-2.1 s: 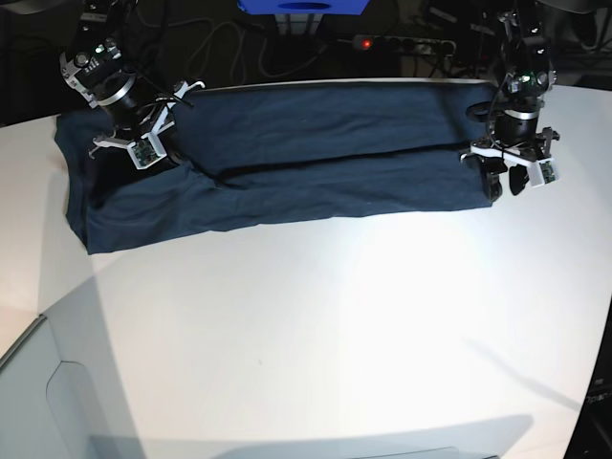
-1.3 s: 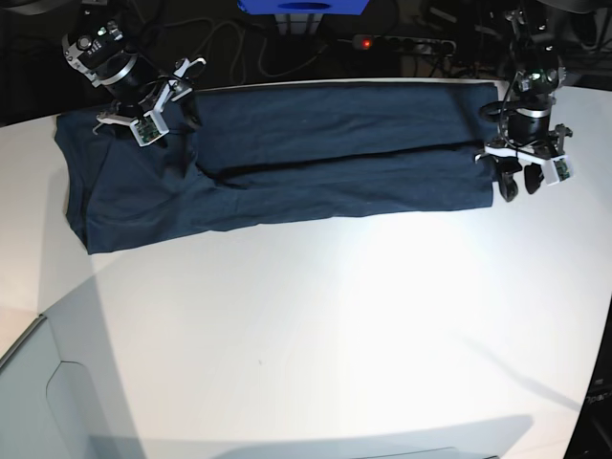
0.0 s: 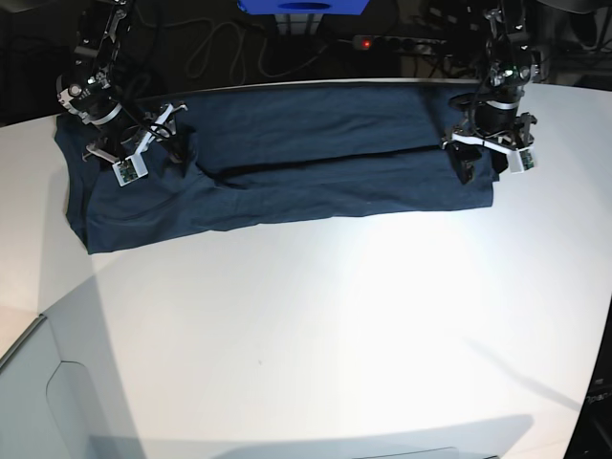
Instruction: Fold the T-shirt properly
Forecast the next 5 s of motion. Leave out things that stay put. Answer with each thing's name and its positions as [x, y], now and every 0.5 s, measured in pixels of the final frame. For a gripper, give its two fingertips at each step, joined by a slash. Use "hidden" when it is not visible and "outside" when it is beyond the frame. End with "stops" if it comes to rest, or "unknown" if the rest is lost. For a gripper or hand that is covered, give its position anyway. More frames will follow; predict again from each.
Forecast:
robot's left gripper: [507, 174]/[478, 184] [495, 187]/[494, 187] [501, 175]/[501, 175] [516, 159]/[515, 159] [514, 152]/[513, 153] [515, 147]/[508, 149] [518, 141]/[508, 144] [527, 153]/[498, 164] [522, 146]/[495, 157] [499, 149]/[479, 155] [491, 151]/[489, 152]
robot's right gripper: [170, 170]/[139, 181] [165, 169]/[134, 181] [165, 170]/[135, 182] [165, 170]/[135, 182] [149, 184]/[116, 197] [150, 183]/[117, 197] [150, 183]/[117, 196] [155, 170]/[124, 181] stops

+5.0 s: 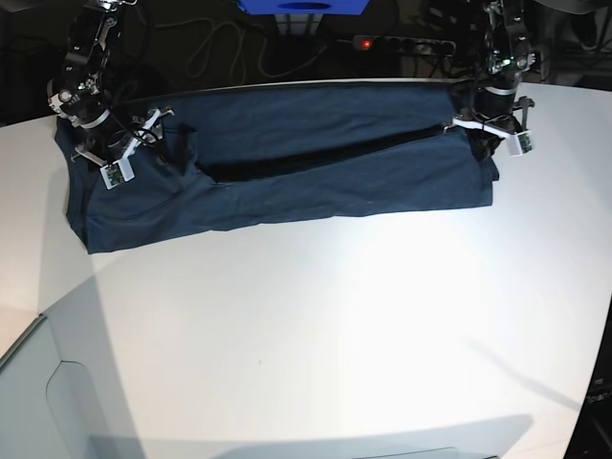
navy blue T-shirt: [268, 161] [261, 163] [253, 165] [239, 165] [230, 165] stops
robot's left gripper: [491, 151]/[489, 152] [517, 178]/[514, 178] [418, 195]/[416, 196] [314, 207]/[311, 207] [271, 209]/[269, 208] [269, 207]/[255, 203] [296, 199]/[271, 190] [270, 172]/[248, 161] [246, 173]/[224, 160] [247, 162]/[226, 149] [250, 157]/[232, 145]

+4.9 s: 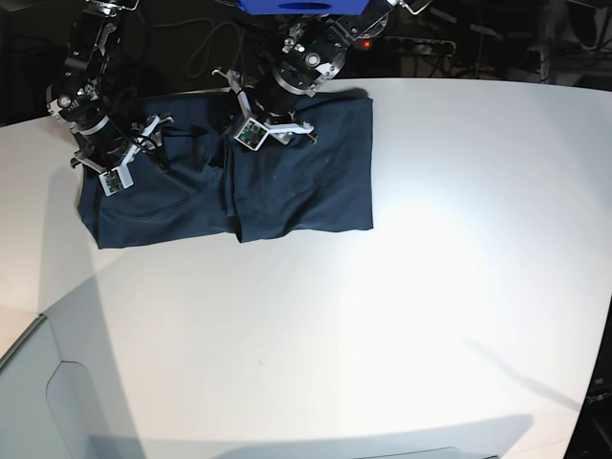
robot's left gripper: [251, 158]/[231, 145] [242, 154]/[240, 153] [230, 149]/[229, 148] [225, 143]/[224, 142] [232, 131]/[231, 130] [243, 132]/[230, 119] [252, 159]/[225, 134] [362, 194]/[330, 181] [390, 189]/[359, 180] [392, 185]/[361, 176] [391, 180]/[360, 172]
robot's right gripper: [155, 178]/[125, 189] [155, 179]/[125, 189] [155, 179]/[125, 189] [155, 179]/[125, 189] [155, 179]/[125, 189] [155, 179]/[125, 189] [126, 208]/[88, 218] [101, 199]/[69, 197] [103, 201]/[71, 199] [118, 206]/[101, 206] [110, 206]/[108, 206]

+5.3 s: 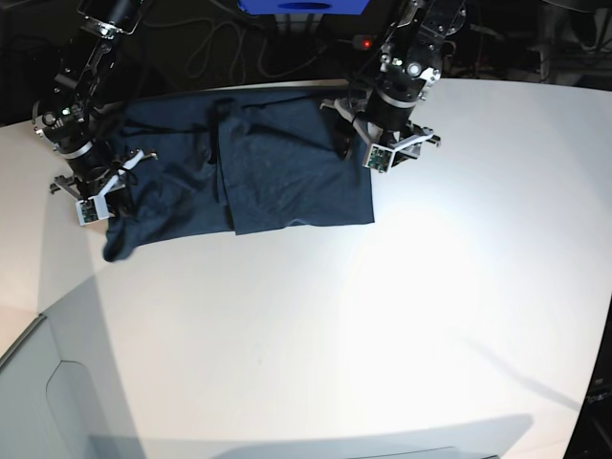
navy blue T-shirt: [236, 164] [270, 166] [288, 166] [289, 164] [294, 165] [301, 166] [312, 164] [317, 162] stops
robot's left gripper: [390, 177]/[360, 169] [390, 177]/[360, 168] [390, 177]/[360, 169] [429, 176]/[400, 171] [424, 165]/[424, 165] [410, 172]/[410, 172] [407, 172]/[407, 172] [408, 172]/[408, 172] [410, 172]/[410, 172] [411, 166]/[411, 166] [423, 156]/[422, 156]
robot's right gripper: [120, 219]/[117, 220] [235, 213]/[232, 216] [275, 209]/[272, 212] [274, 217]/[271, 219] [286, 217]/[283, 220] [308, 215]/[306, 217] [344, 200]/[342, 203] [360, 193]/[359, 196] [355, 193]/[354, 196] [362, 182]/[347, 209] [354, 185]/[333, 218]

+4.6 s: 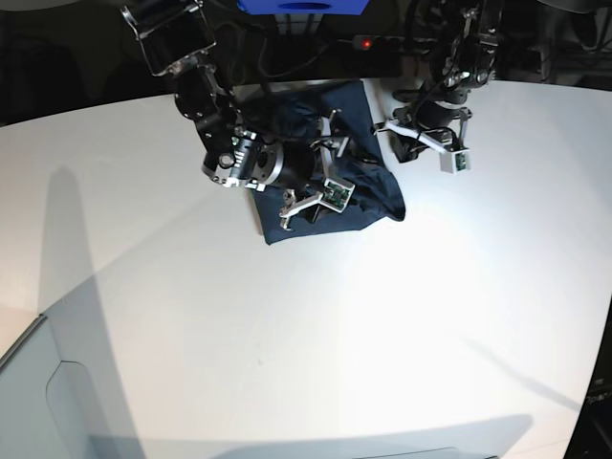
robot's left gripper: [414, 166]/[414, 166] [443, 156]/[431, 159] [491, 148]/[474, 153] [519, 142]/[504, 151] stops
robot's right gripper: [361, 179]/[344, 210] [354, 183]/[333, 216] [331, 187]/[306, 220] [280, 180]/[250, 205] [267, 178]/[230, 205] [271, 167]/[236, 193] [280, 169]/[248, 195] [295, 169]/[263, 197] [302, 160]/[300, 162] [348, 124]/[346, 127] [345, 128]/[320, 166]

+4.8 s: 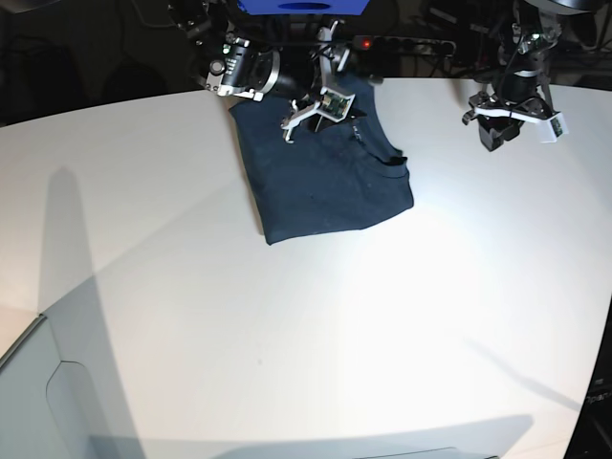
navy blue T-shirt: [320, 157] [321, 155] [321, 155] [319, 158] [310, 164] [289, 176] [270, 182] [258, 177] [255, 173] [258, 170] [258, 168]
robot's left gripper: [518, 141]/[503, 150] [515, 134]/[498, 144] [438, 140]/[414, 153] [399, 144]/[376, 155] [377, 170]/[373, 172] [348, 209]/[344, 209] [307, 238]/[302, 235] [262, 231]/[261, 226] [258, 245]/[252, 221] [268, 314]/[258, 287] [476, 304]/[451, 293]
robot's right gripper: [369, 95]/[353, 125] [288, 173]/[259, 202] [217, 194]/[178, 219] [199, 187]/[160, 211] [140, 195]/[99, 211] [130, 181]/[90, 196] [127, 174]/[87, 188] [129, 174]/[88, 188] [138, 180]/[97, 192] [148, 191]/[104, 203] [202, 171]/[200, 171]

